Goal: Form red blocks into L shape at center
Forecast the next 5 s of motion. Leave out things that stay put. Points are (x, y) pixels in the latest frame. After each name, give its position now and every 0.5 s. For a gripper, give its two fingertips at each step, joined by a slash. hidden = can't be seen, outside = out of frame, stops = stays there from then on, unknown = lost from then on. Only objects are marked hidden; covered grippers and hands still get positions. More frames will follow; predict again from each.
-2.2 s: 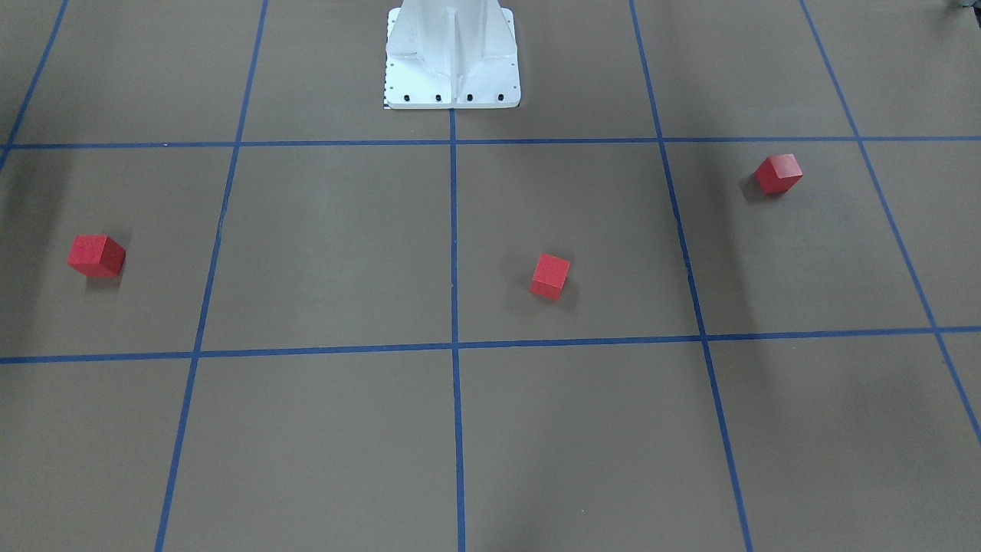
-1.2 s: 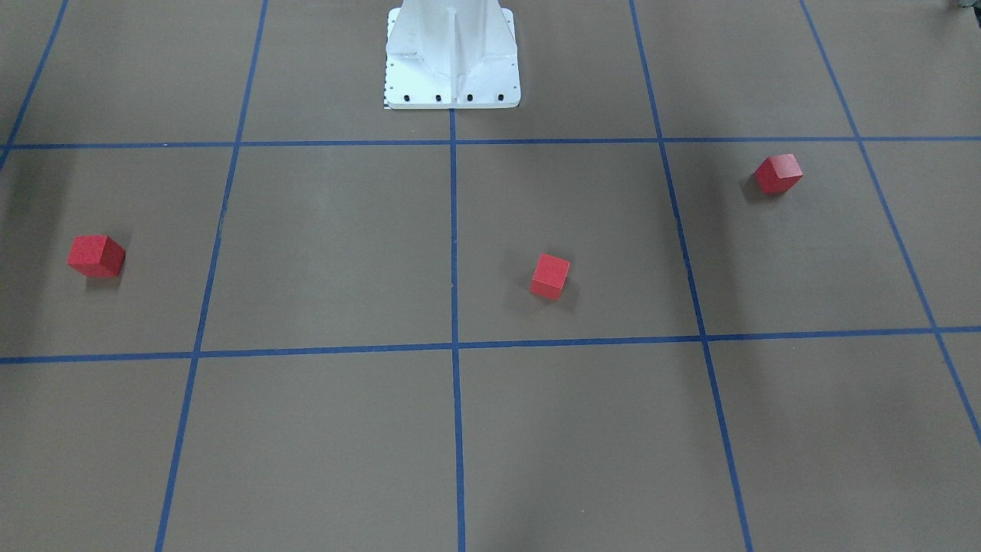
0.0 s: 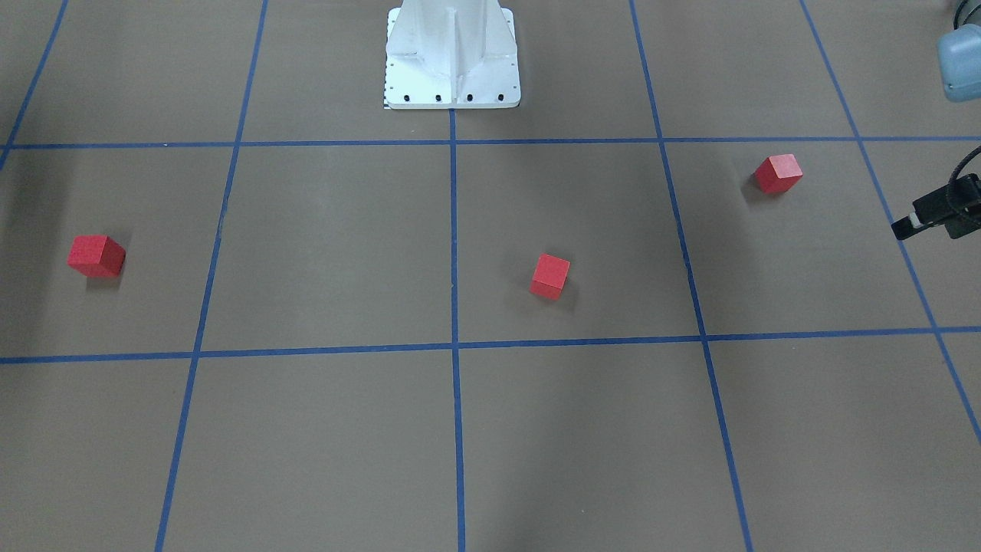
robot's left gripper: (948, 232)/(898, 232) (872, 219)/(818, 223) (858, 168)/(803, 171) (851, 141)/(805, 148) (807, 155)/(761, 164) (807, 166)/(760, 171) (812, 174)/(765, 177) stops

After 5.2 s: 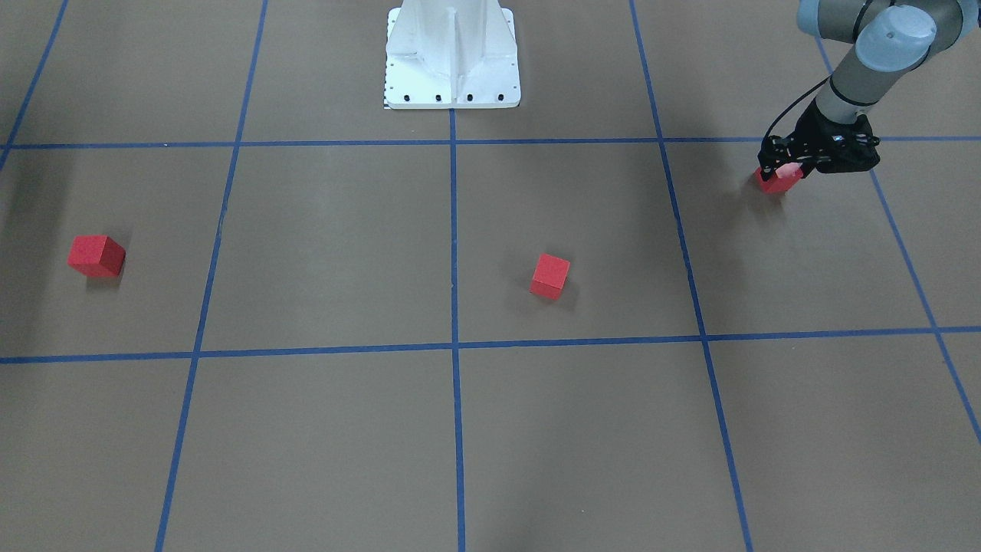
red block: (777, 176) (773, 165) (722, 181) (666, 200) (596, 214) (521, 225) (459, 240) (446, 265) (437, 282) (435, 290) (435, 294)
robot's left gripper: (803, 177)/(762, 179) (788, 171)/(761, 172) (748, 193)/(717, 196) (686, 208)/(653, 208) (614, 205)/(580, 203) (506, 223)/(472, 221) (465, 256)/(432, 256) (460, 272)/(427, 272) (451, 287)/(418, 287) (451, 292)/(418, 293) (460, 292)/(411, 293)

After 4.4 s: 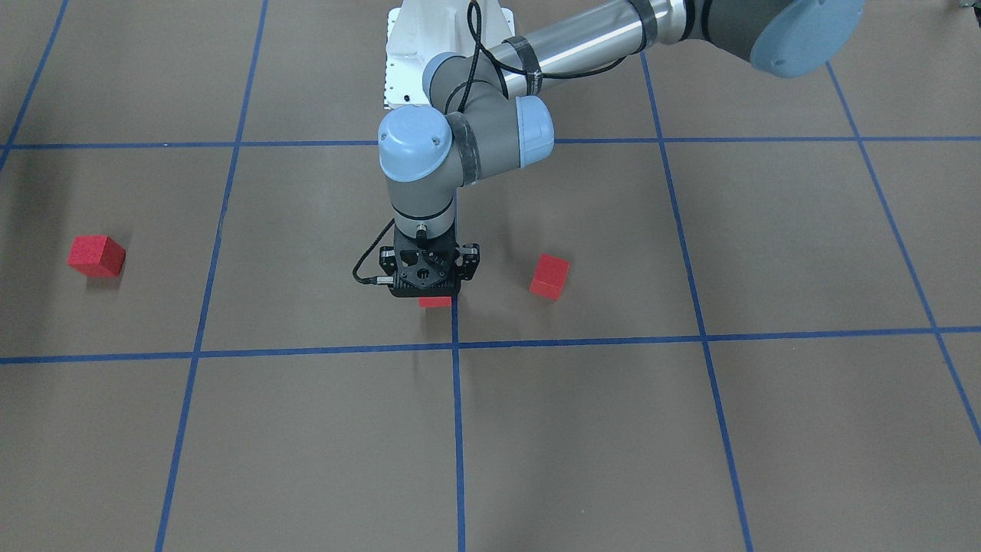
red block: (97, 256) (97, 256) (97, 256) (97, 256) (97, 256) (97, 256) (97, 256) (97, 256) (97, 256) (101, 255) (129, 248)
robot's left gripper: (451, 292)/(418, 292) (459, 292)/(414, 292) (470, 296)/(409, 298) (503, 286)/(437, 290) (511, 286)/(444, 290) (514, 287)/(446, 291) (518, 290)/(450, 295) (518, 290)/(450, 295) (519, 291)/(451, 296) (522, 292)/(454, 297) (597, 277)/(534, 278)
robot's right gripper: outside outside outside outside (49, 256)/outside (96, 253)/(38, 264) (114, 252)/(57, 264) (117, 254)/(61, 264) (119, 252)/(67, 262) (117, 255)/(85, 260) (126, 249)/(93, 256)

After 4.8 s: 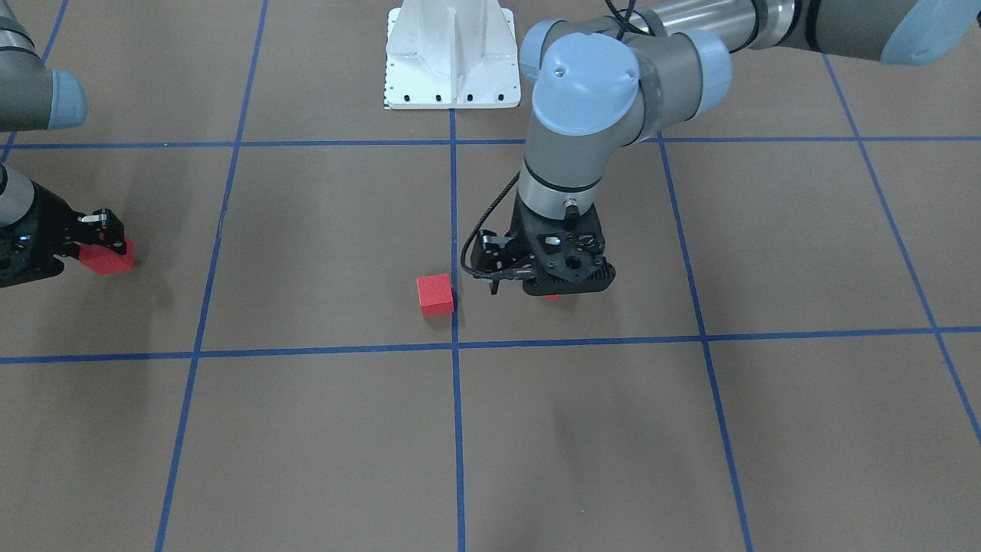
red block: (106, 255) (171, 235) (235, 216) (302, 211) (370, 219) (435, 228) (435, 245) (434, 262) (434, 272) stops
robot's left gripper: (558, 286)/(493, 291) (630, 268)/(570, 269) (629, 266)/(570, 267) (622, 269)/(564, 268) (624, 273)/(565, 272) (629, 276)/(570, 275) stops
robot's right gripper: (125, 251)/(93, 258) (139, 237)/(103, 243) (232, 216)/(194, 220) (345, 193)/(311, 197) (424, 219)/(392, 222) (449, 231)/(419, 234) (448, 253)/(417, 254) (442, 271)/(410, 271) (454, 275)/(422, 275) stops

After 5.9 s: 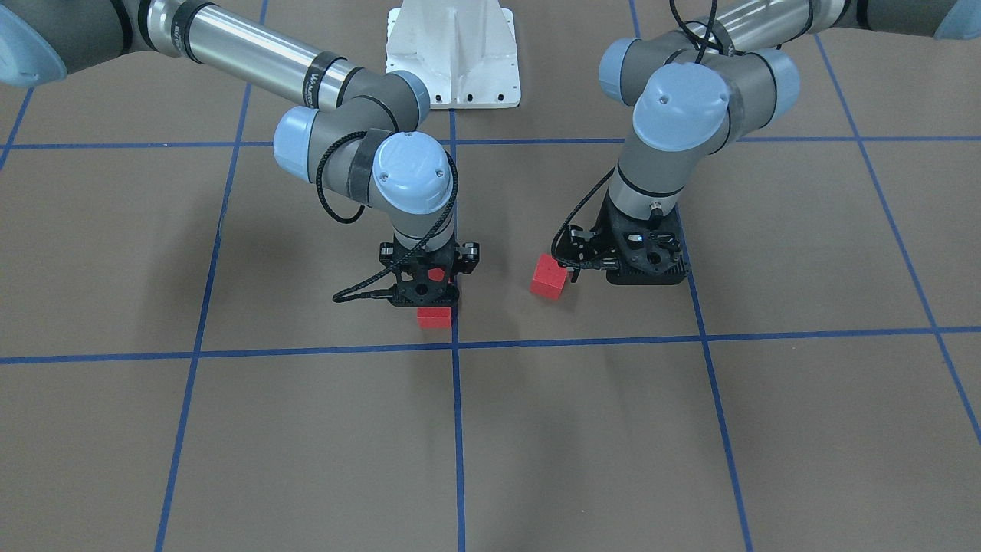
robot's left gripper: (634, 279)/(575, 279) (633, 279)/(574, 279) (633, 279)/(574, 279) (632, 279)/(573, 278) (633, 279)/(574, 279) (630, 278)/(571, 279) (610, 267)/(554, 271) (585, 258)/(531, 260) (589, 270)/(534, 261) (584, 270)/(531, 260) (574, 278)/(522, 267)
robot's right gripper: (451, 279)/(419, 279) (449, 279)/(417, 279) (448, 281)/(416, 280) (448, 281)/(416, 281) (454, 280)/(410, 280) (457, 283)/(402, 282) (418, 285)/(357, 285) (345, 302)/(281, 304) (326, 309)/(261, 310) (317, 312)/(252, 313) (311, 314)/(246, 315)

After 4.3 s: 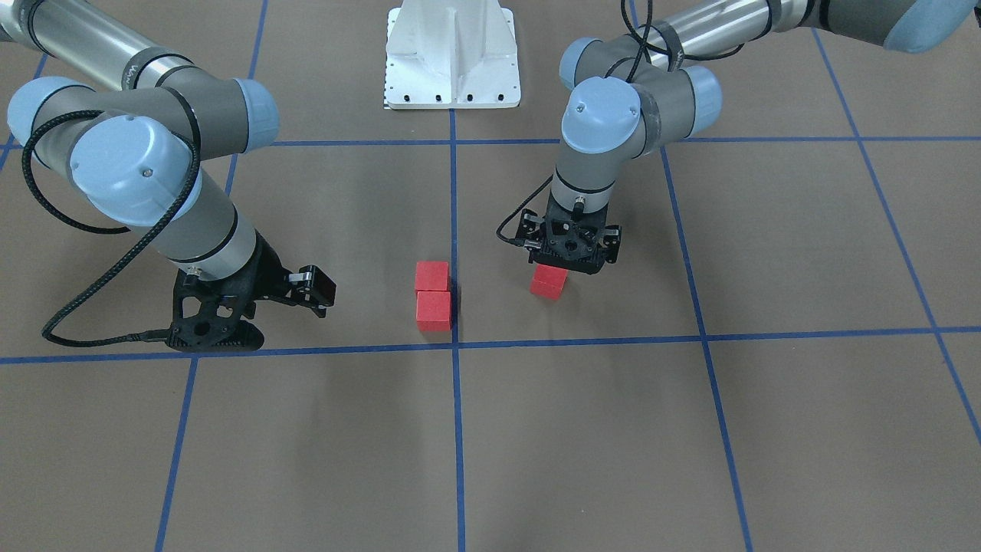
red block: (550, 276) (550, 276) (552, 275) (554, 273) (556, 274) (549, 292) (530, 305) (506, 311) (493, 309) (482, 307) (470, 306)
robot's left gripper: (588, 272)/(534, 261) (578, 271)/(526, 260) (572, 283)/(522, 272) (560, 281)/(530, 276) (574, 270)/(544, 276) (567, 284)/(541, 300) (534, 291)/(520, 318) (505, 300)/(497, 329) (492, 297)/(487, 326) (477, 296)/(471, 326) (471, 291)/(465, 320)
robot's right gripper: (321, 311)/(256, 313) (313, 313)/(249, 314) (309, 315)/(244, 316) (305, 315)/(241, 315) (298, 316)/(234, 316) (293, 316)/(229, 316) (290, 317)/(227, 317) (285, 318)/(222, 317) stops

